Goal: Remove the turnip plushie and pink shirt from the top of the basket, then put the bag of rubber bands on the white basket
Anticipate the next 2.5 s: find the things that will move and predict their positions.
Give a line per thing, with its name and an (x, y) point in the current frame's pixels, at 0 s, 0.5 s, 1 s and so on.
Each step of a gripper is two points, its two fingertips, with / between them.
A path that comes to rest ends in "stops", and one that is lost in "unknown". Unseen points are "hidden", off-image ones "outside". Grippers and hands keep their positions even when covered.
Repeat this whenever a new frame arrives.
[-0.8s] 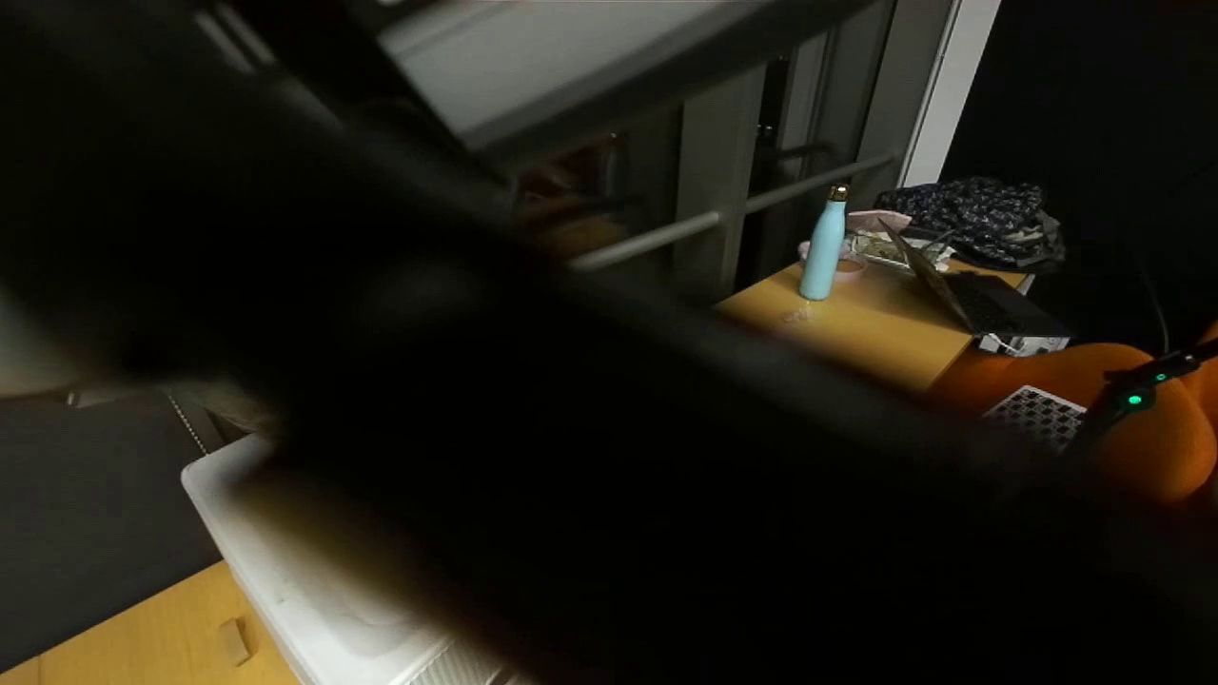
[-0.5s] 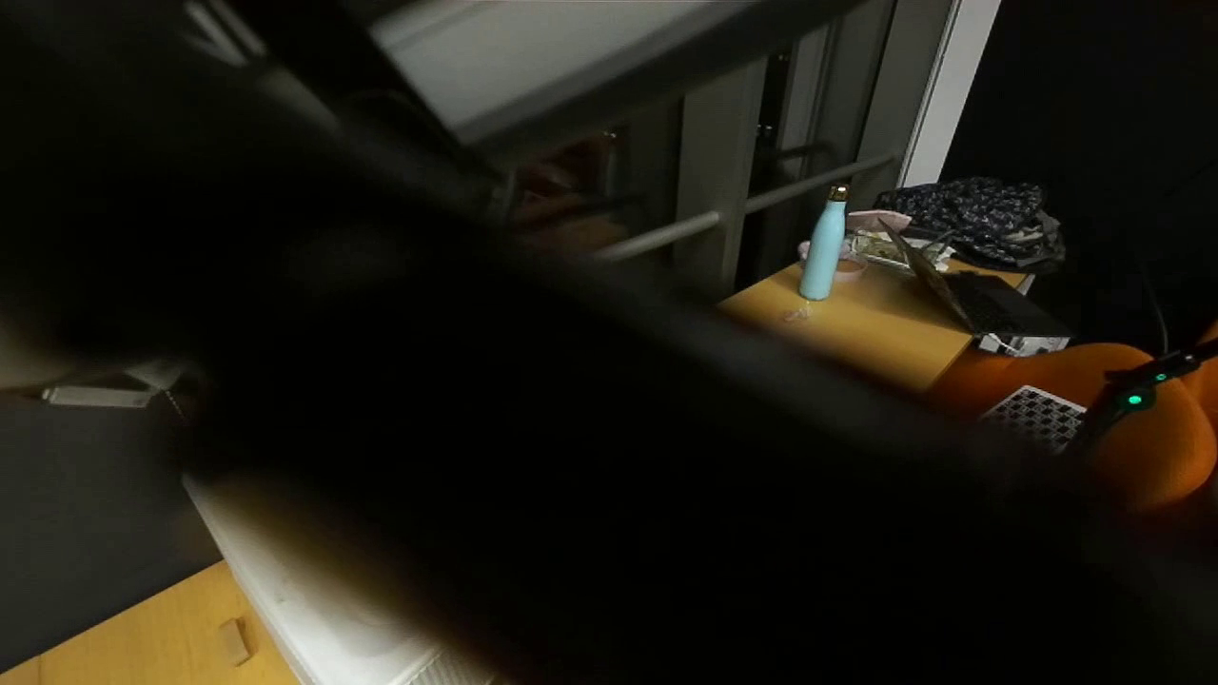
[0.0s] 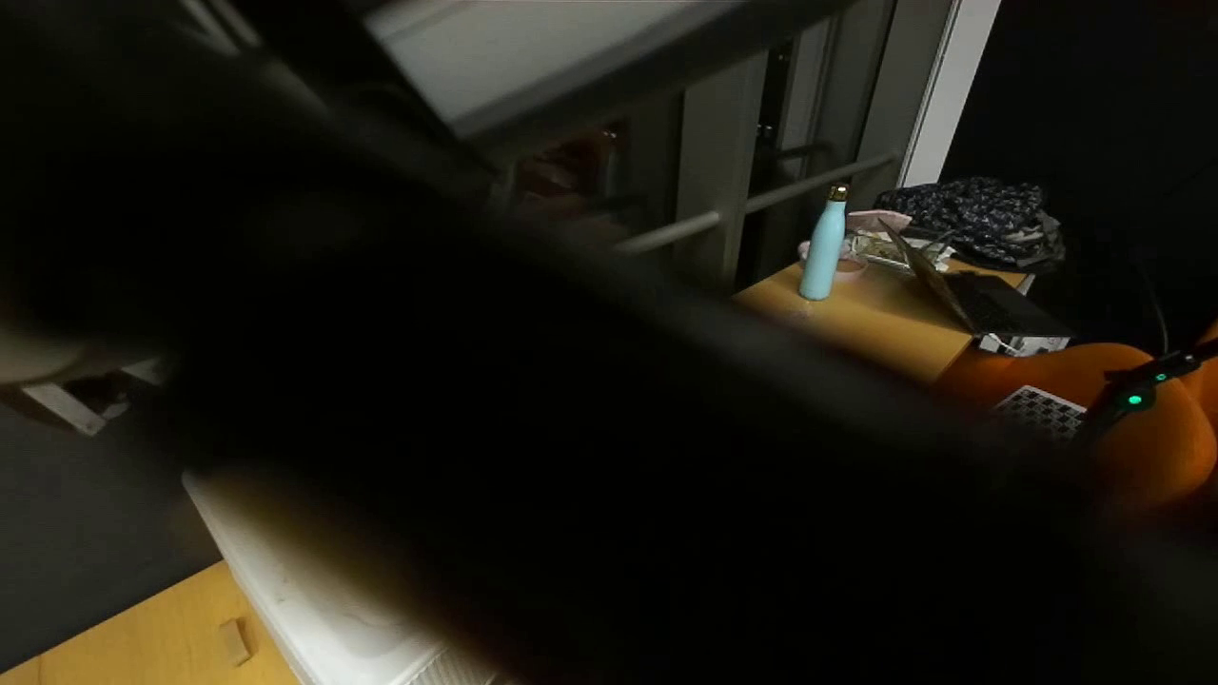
gripper: (233, 306)/(153, 399) (231, 302)/(144, 401) (199, 286)/(97, 387) (186, 241)/(76, 337) (220, 188)/(112, 279) (315, 46)/(193, 122)

